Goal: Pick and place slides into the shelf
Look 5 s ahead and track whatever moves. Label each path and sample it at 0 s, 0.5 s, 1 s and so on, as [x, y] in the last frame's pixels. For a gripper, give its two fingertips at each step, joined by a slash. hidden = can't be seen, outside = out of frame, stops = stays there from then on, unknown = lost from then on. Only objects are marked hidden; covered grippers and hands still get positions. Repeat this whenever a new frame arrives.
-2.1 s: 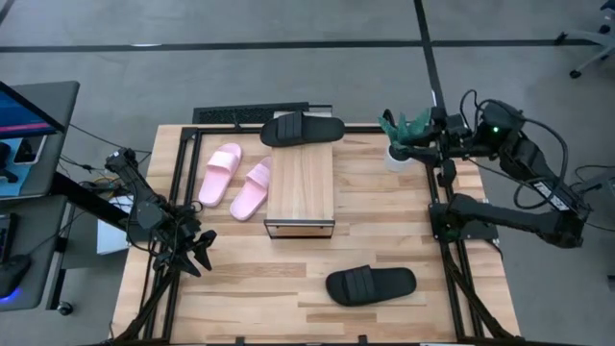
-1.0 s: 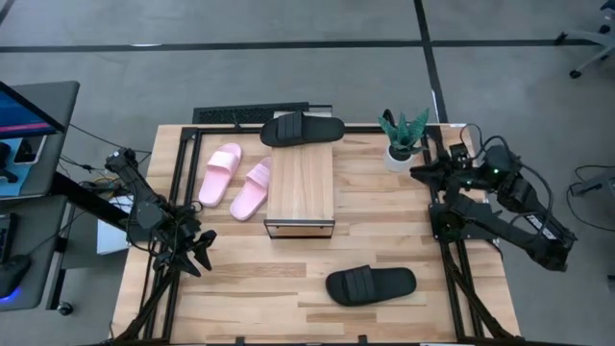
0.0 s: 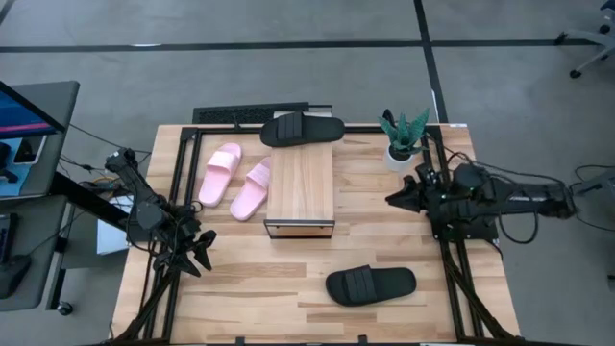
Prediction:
robot's right gripper: [388, 203]/[385, 200] [383, 216]/[381, 213] [383, 228]/[382, 227] [384, 247]/[384, 246] [379, 264]/[380, 264] [377, 277]/[379, 278] [376, 280]/[379, 281] [373, 276]/[376, 277] [369, 286]/[371, 286] [373, 290]/[376, 291] [373, 289]/[376, 289]

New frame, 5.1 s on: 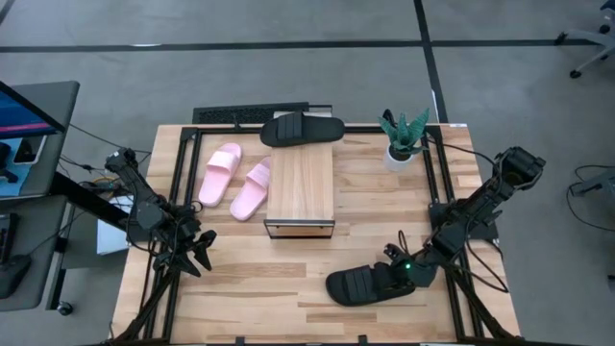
black slide sandal: [371, 285] [371, 285] [371, 285] [371, 285] [371, 285] [371, 282] [372, 279] [379, 272] [385, 248] [389, 228] [392, 213]
robot's right gripper: [372, 288]/[375, 289] [371, 287]/[374, 287] [369, 283]/[372, 283] [364, 286]/[367, 285] [365, 285]/[366, 285] [365, 285]/[365, 285] [364, 280]/[364, 280] [371, 274]/[371, 274] [377, 249]/[377, 249] [387, 222]/[387, 222] [395, 197]/[395, 196]

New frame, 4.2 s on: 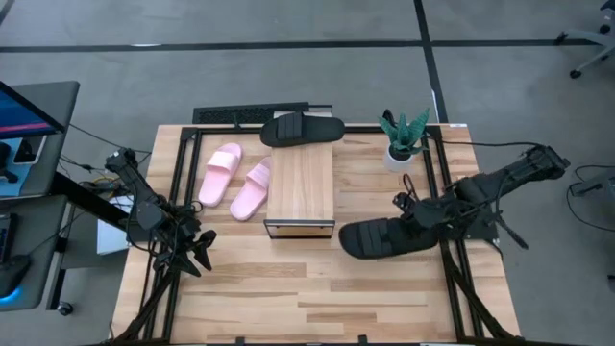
black slide sandal: [387, 236] [390, 222] [393, 207] [392, 195] [380, 195] [367, 190] [354, 177] [340, 167] [327, 163] [316, 159] [312, 153]
robot's right gripper: [383, 240]/[383, 240] [387, 210]/[387, 210] [398, 195]/[398, 195] [398, 199]/[398, 199] [383, 197]/[383, 197] [370, 191]/[370, 191] [356, 174]/[356, 174] [341, 164]/[341, 164] [327, 158]/[327, 158] [315, 155]/[315, 155] [309, 151]/[309, 151]

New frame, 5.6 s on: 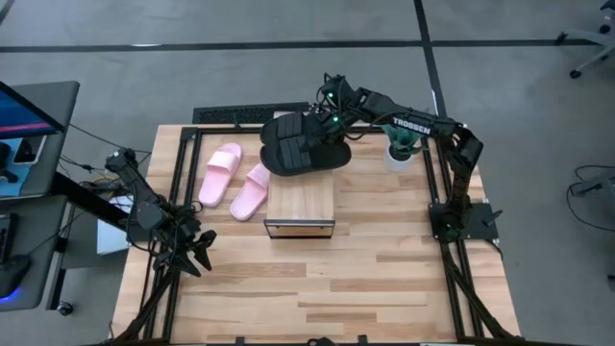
robot's right gripper: [301, 152]/[301, 152] [299, 148]/[299, 148] [296, 154]/[296, 154] [298, 149]/[298, 149] [298, 148]/[299, 148] [296, 147]/[300, 148] [299, 149]/[306, 151] [302, 144]/[308, 147] [309, 132]/[314, 136] [343, 90]/[344, 91] [395, 76]/[395, 70]

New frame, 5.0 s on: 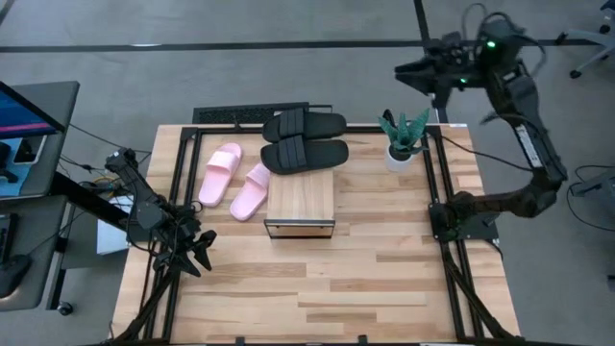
robot's left gripper: [210, 270]/[201, 276] [210, 270]/[201, 276] [210, 270]/[201, 276] [210, 270]/[201, 276] [210, 270]/[201, 276] [210, 270]/[201, 276] [210, 270]/[201, 276] [210, 270]/[201, 276] [210, 270]/[201, 276] [226, 237]/[221, 248] [228, 206]/[227, 214]
robot's right gripper: [395, 76]/[395, 70] [422, 114]/[422, 106] [426, 136]/[425, 133] [413, 147]/[412, 146] [407, 154]/[407, 153] [407, 163]/[407, 162] [399, 166]/[399, 166] [395, 168]/[395, 168] stops

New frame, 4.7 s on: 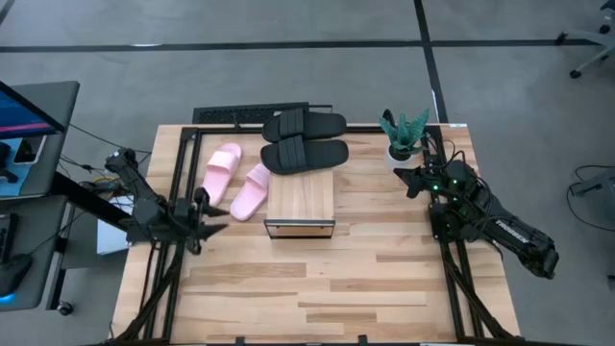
robot's left gripper: [229, 212]/[228, 223] [227, 202]/[227, 210] [226, 194]/[228, 201] [223, 184]/[224, 186] [216, 175]/[215, 172] [216, 170]/[217, 169] [201, 157]/[204, 159] [190, 154]/[197, 157] [190, 162]/[199, 166] [194, 163]/[203, 168] [196, 169]/[204, 176]

